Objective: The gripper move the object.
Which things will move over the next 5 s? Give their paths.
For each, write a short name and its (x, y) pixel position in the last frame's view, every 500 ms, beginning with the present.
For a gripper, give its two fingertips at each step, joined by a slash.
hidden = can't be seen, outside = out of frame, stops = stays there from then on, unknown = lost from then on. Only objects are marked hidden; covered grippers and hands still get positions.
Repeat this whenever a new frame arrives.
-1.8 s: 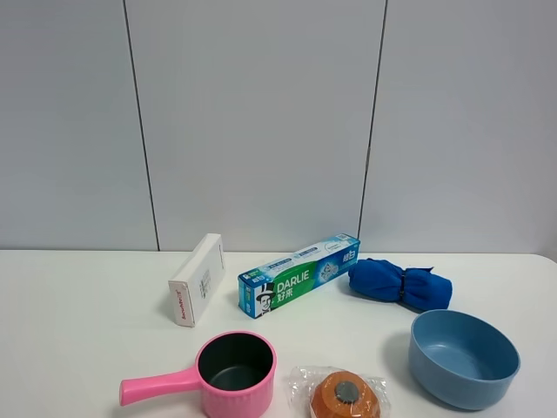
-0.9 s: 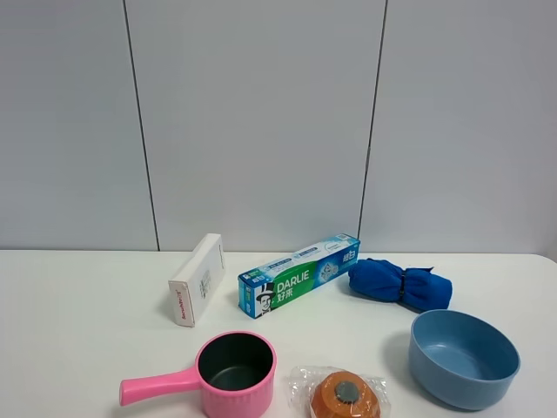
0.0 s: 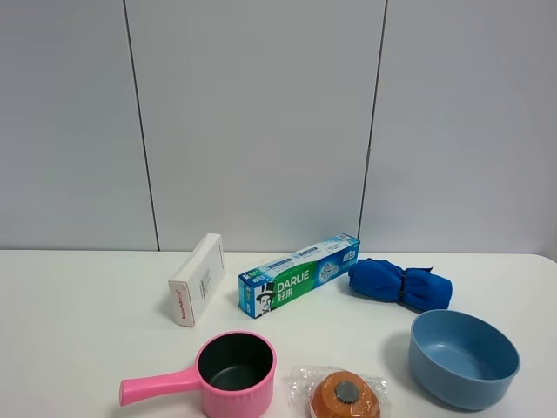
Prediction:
rolled blue cloth: (400, 285) (400, 285) (400, 285) (400, 285) (400, 285) (400, 285) (400, 285) (400, 285) (400, 285) (404, 270) (388, 245)
black robot gripper: outside outside outside (449, 225)/(452, 221) (431, 257)/(440, 247) (415, 278)/(429, 264) (403, 288)/(420, 273) (390, 298)/(410, 283) (389, 300)/(403, 287) (393, 283)/(405, 270) (378, 258)/(390, 247)

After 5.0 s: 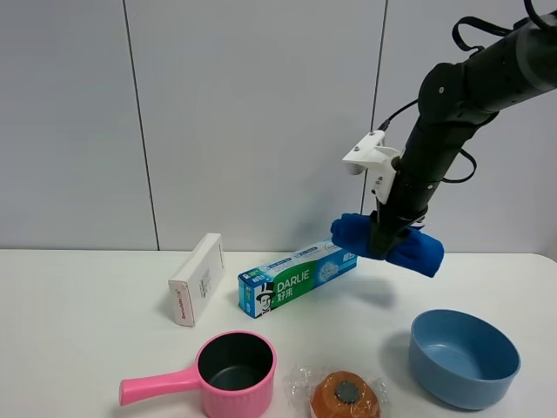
rolled blue cloth: (386, 243) (349, 262) (357, 274) (330, 304) (331, 312) (329, 314) (328, 316) stops
black robot gripper: (376, 256)/(388, 245) (346, 279)/(347, 264) (357, 292)/(351, 275) (336, 321)/(322, 302) (337, 329)/(320, 309) (332, 326)/(321, 309) (328, 324)/(321, 308) (323, 302)/(320, 290) (351, 200)/(349, 194) (457, 94)/(455, 89) (540, 38)/(538, 34)

